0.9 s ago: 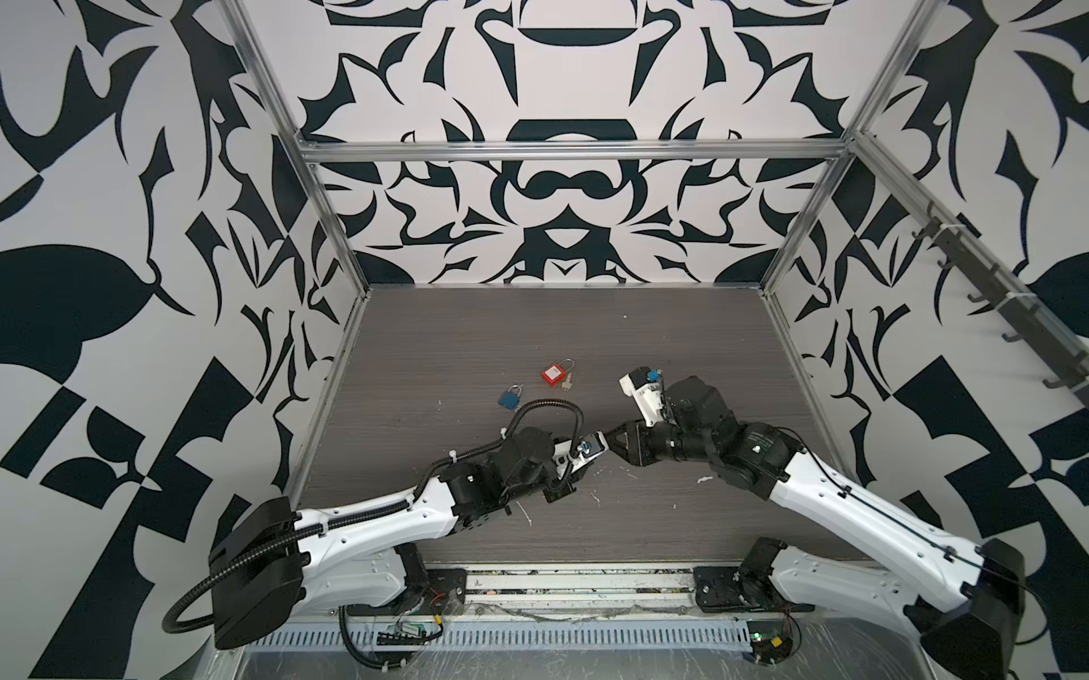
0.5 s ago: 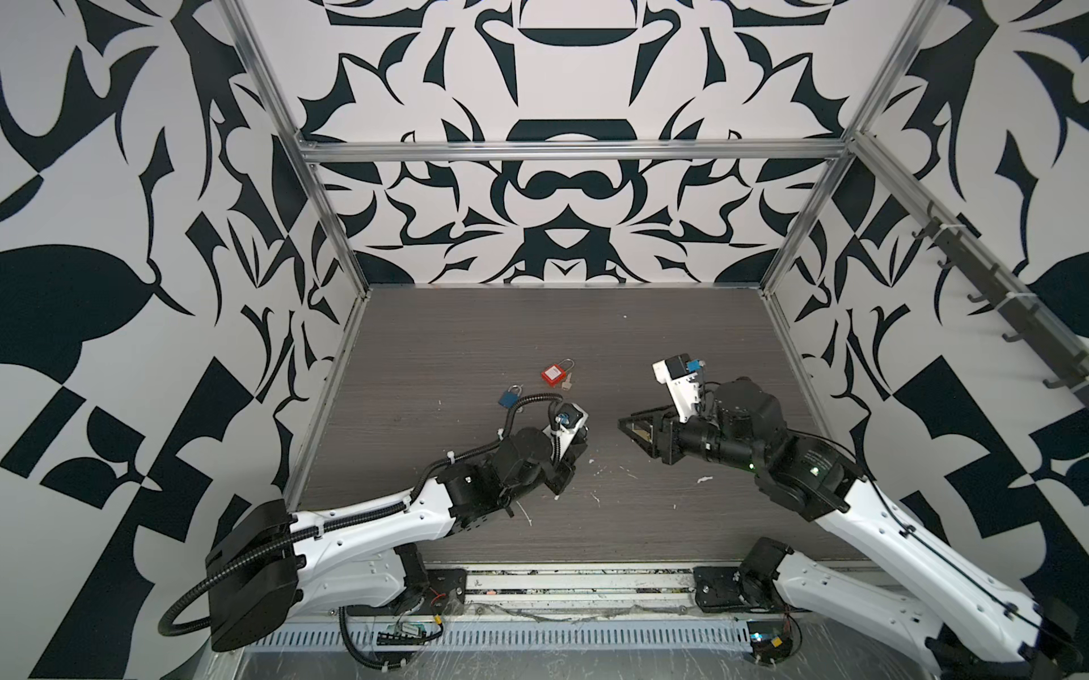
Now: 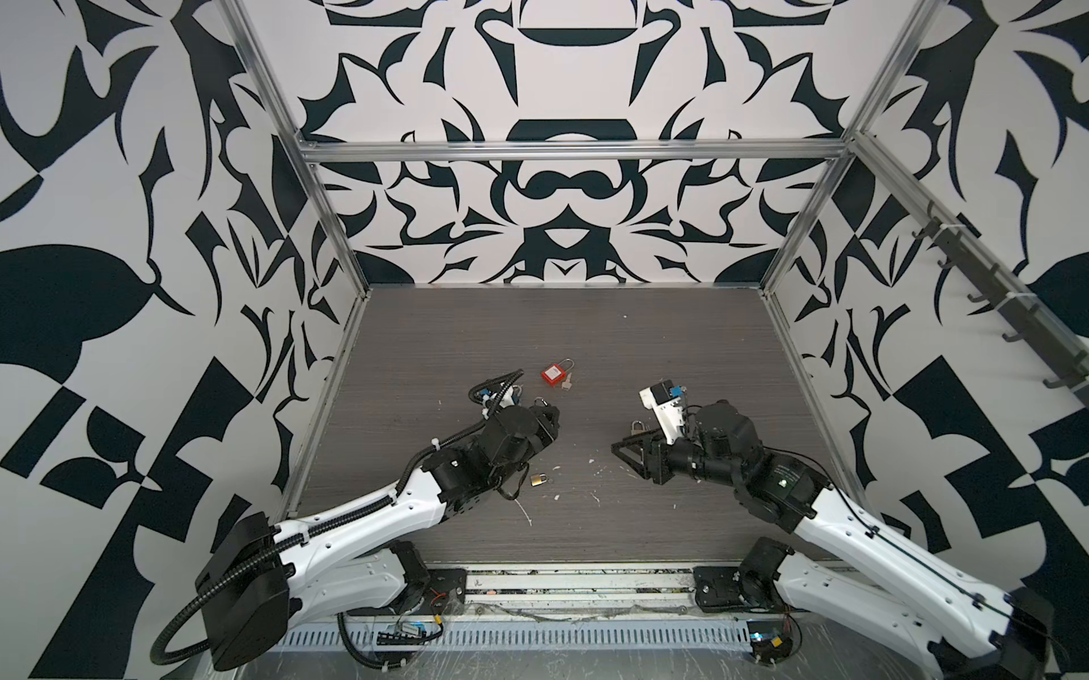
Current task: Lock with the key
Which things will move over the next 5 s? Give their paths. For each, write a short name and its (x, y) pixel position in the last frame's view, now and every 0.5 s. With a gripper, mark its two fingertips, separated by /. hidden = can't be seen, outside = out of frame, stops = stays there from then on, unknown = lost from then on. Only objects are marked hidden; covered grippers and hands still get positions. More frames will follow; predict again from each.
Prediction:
black padlock: hidden (568, 432) (572, 435) (572, 435) (570, 435) hidden hidden hidden hidden (610, 512) (611, 512)
robot's left gripper: (547, 419)/(557, 411) (562, 431)/(571, 421) (568, 435)/(577, 425) (568, 435)/(576, 425) (567, 435)/(575, 425) (543, 409)/(551, 398) (558, 406)/(569, 399) (592, 494)/(607, 493) (603, 513)/(618, 513) (607, 522)/(622, 521) (603, 513)/(631, 513)
robot's right gripper: (612, 448)/(623, 442) (589, 443)/(598, 439) (580, 442)/(587, 438) (577, 439)/(581, 437) (575, 437)/(576, 437) (581, 452)/(581, 452) (634, 469)/(635, 469) (657, 489)/(658, 489) stops

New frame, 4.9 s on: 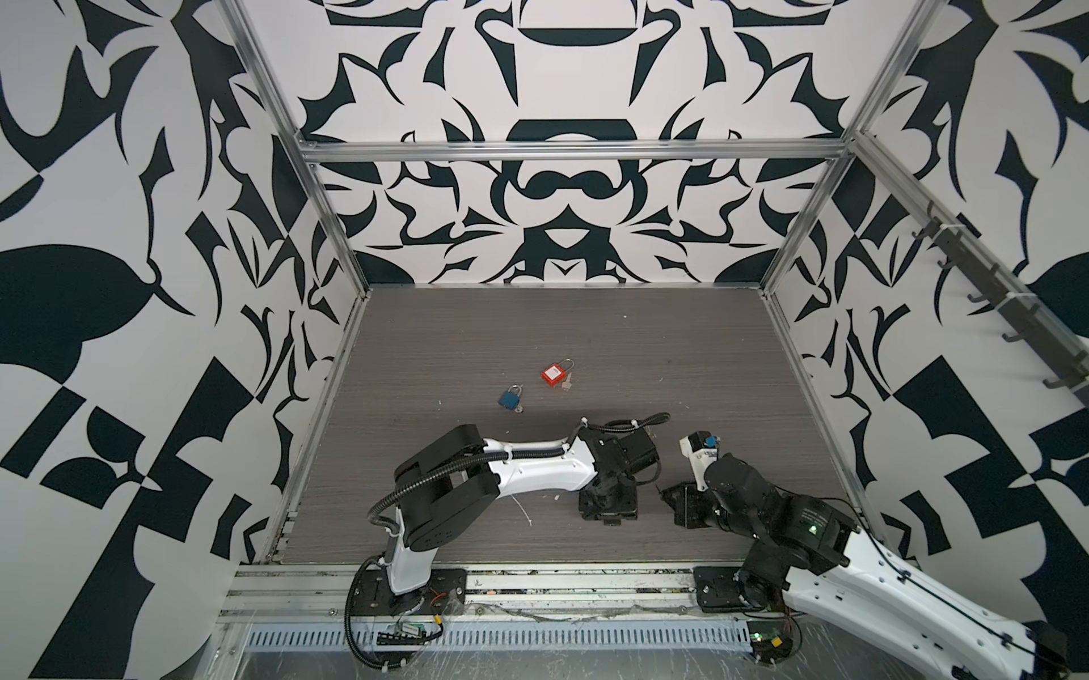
robot's left gripper: (604, 517)/(630, 517) (553, 443)/(594, 442) (493, 418)/(540, 416) (494, 419)/(541, 419) (494, 419)/(541, 419) (491, 418)/(539, 418) (488, 417)/(536, 416) stops
robot's right gripper: (663, 496)/(663, 496) (653, 506)/(654, 506) (637, 513)/(637, 513) (627, 512)/(628, 512) (624, 513)/(628, 513) (624, 506)/(634, 505) (618, 505)/(646, 505) (611, 503)/(640, 508) (603, 499)/(631, 504) stops

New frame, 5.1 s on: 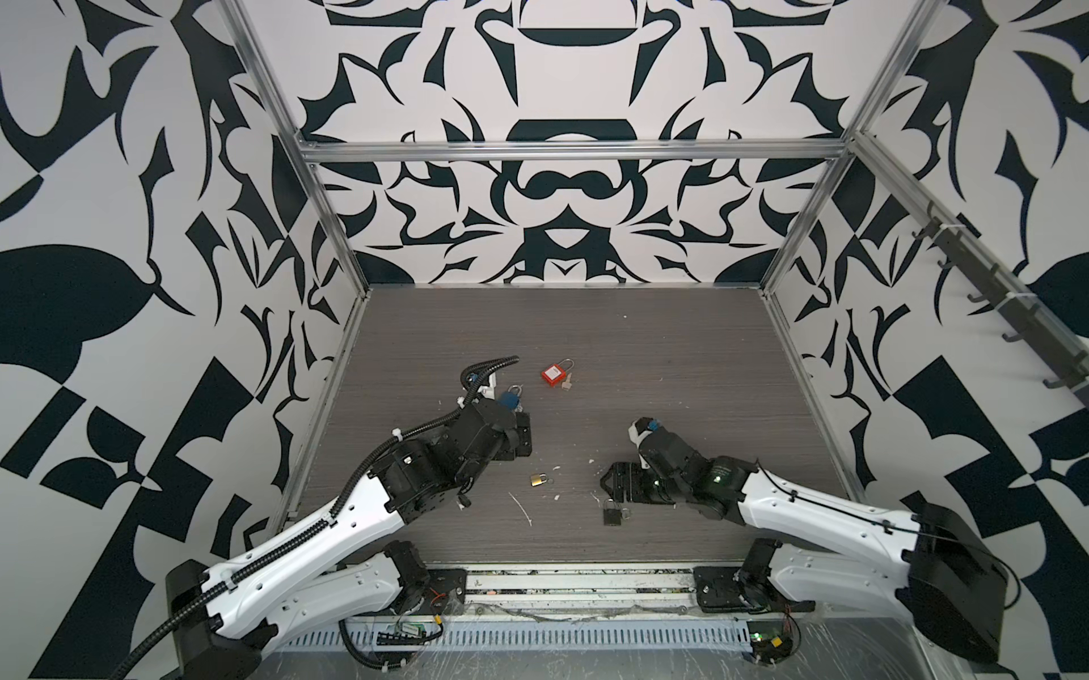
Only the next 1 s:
robot's left gripper: (478, 416)/(527, 416) (364, 381)/(416, 362) (375, 413)/(418, 398)
robot's right gripper: (603, 481)/(636, 484) (677, 372)/(726, 375) (708, 403)/(754, 409)

